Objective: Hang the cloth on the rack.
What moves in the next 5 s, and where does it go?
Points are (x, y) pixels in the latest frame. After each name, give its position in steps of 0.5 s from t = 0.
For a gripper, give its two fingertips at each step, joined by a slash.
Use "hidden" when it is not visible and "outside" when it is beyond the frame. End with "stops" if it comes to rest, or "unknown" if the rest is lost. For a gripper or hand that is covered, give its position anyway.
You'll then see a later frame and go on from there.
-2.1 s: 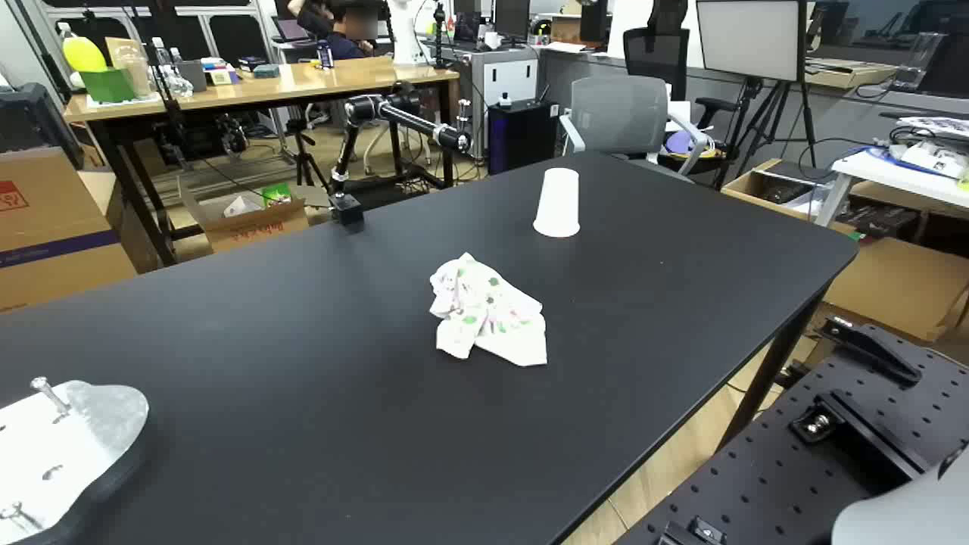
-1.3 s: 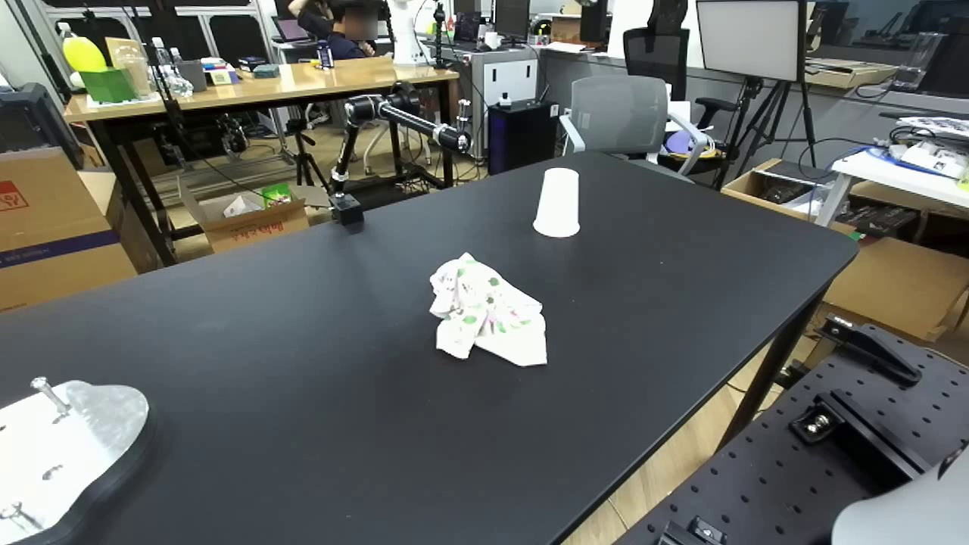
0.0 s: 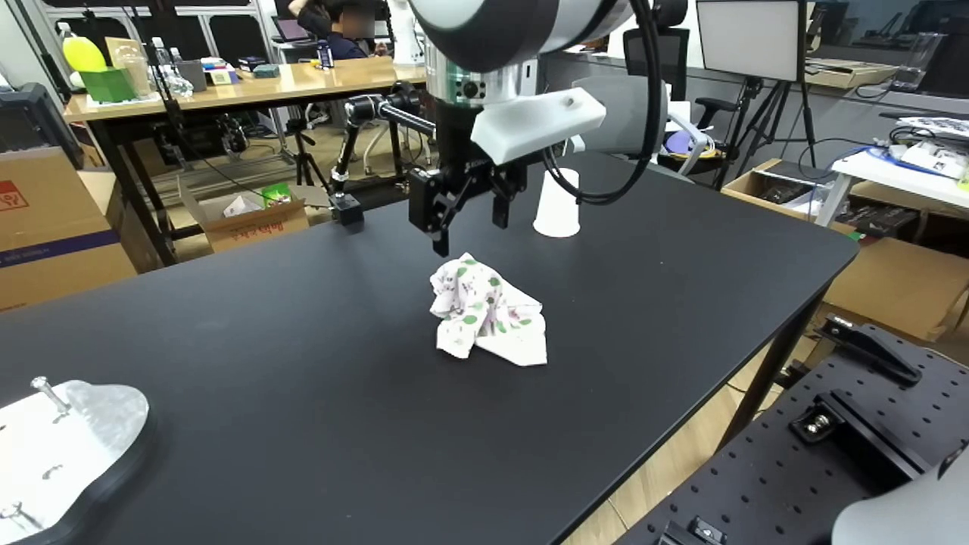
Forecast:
white patterned cloth: (486, 312) (486, 312) (486, 315) (483, 312) (459, 292) (461, 178) (469, 94) (473, 67) (468, 62) (462, 69) (467, 105)
gripper: (497, 223)/(445, 250) (488, 259)/(440, 288) (475, 278)/(446, 295) (459, 271)/(455, 273) (454, 237)/(452, 238) (450, 114)/(448, 114) (462, 18)/(460, 19) outside outside (459, 7)/(457, 7) (456, 58)/(455, 58)

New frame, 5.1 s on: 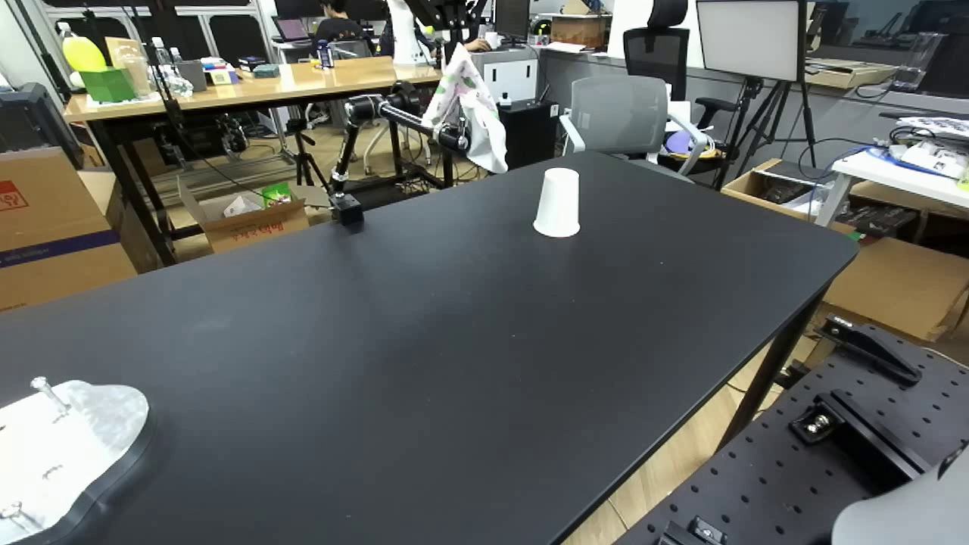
white patterned cloth: (468, 111) (474, 122) (477, 127) (483, 170) (491, 277) stops
gripper: (457, 64)/(455, 64) (460, 96)/(458, 96) (472, 111)/(458, 113) (481, 90)/(439, 95) (484, 71)/(428, 75) (498, 123)/(449, 144) (524, 172)/(476, 199) (519, 171)/(471, 198) (537, 208)/(491, 239) (566, 234)/(523, 267) (549, 250)/(507, 282)

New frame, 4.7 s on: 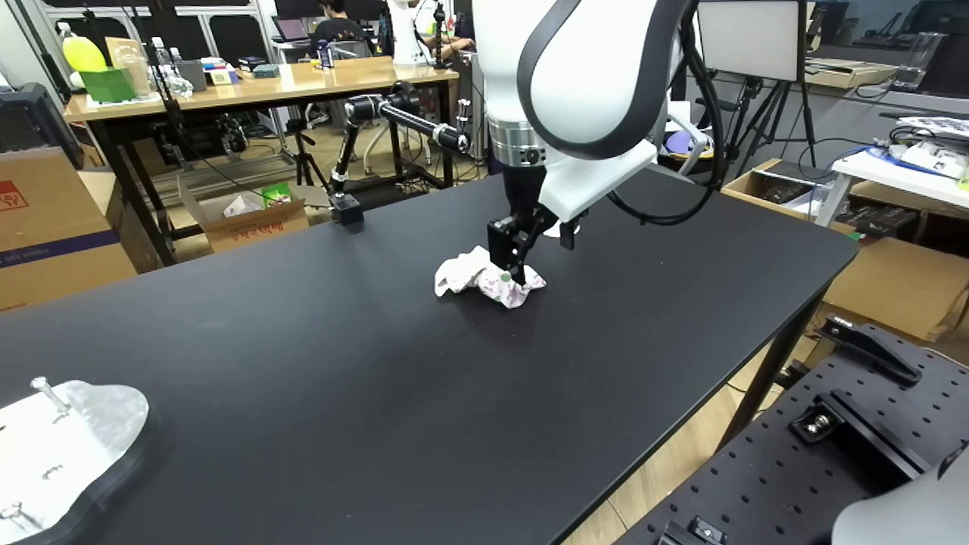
white patterned cloth: (491, 277) (491, 277) (491, 278) (490, 274) (484, 248) (473, 188) (443, 112) (434, 82) (444, 99) (451, 118) (452, 141)
gripper: (564, 244)/(521, 277) (536, 249)/(494, 278) (512, 260)/(487, 275) (492, 264)/(490, 265) (483, 228)/(482, 229) (465, 115)/(463, 116) (435, 35)/(434, 36) (422, 10)/(421, 10) (436, 33)/(435, 33) (458, 58)/(457, 59) (470, 89)/(469, 89)

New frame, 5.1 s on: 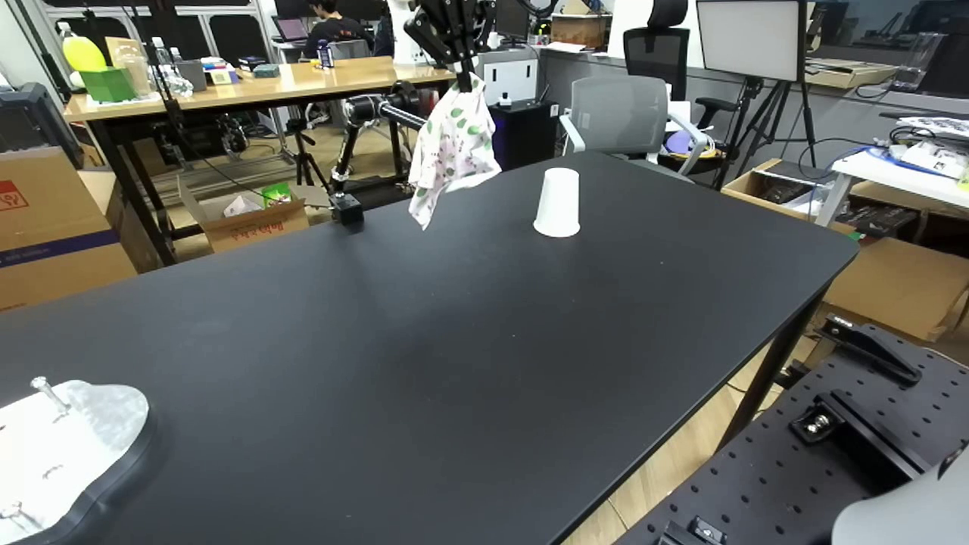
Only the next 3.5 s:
gripper: (470, 89)/(468, 90) (465, 87)/(464, 87) (479, 94)/(478, 95) (486, 101)/(485, 102) (476, 98)/(475, 99) (485, 97)/(483, 98) (501, 110)/(499, 110) (514, 95)/(485, 104)

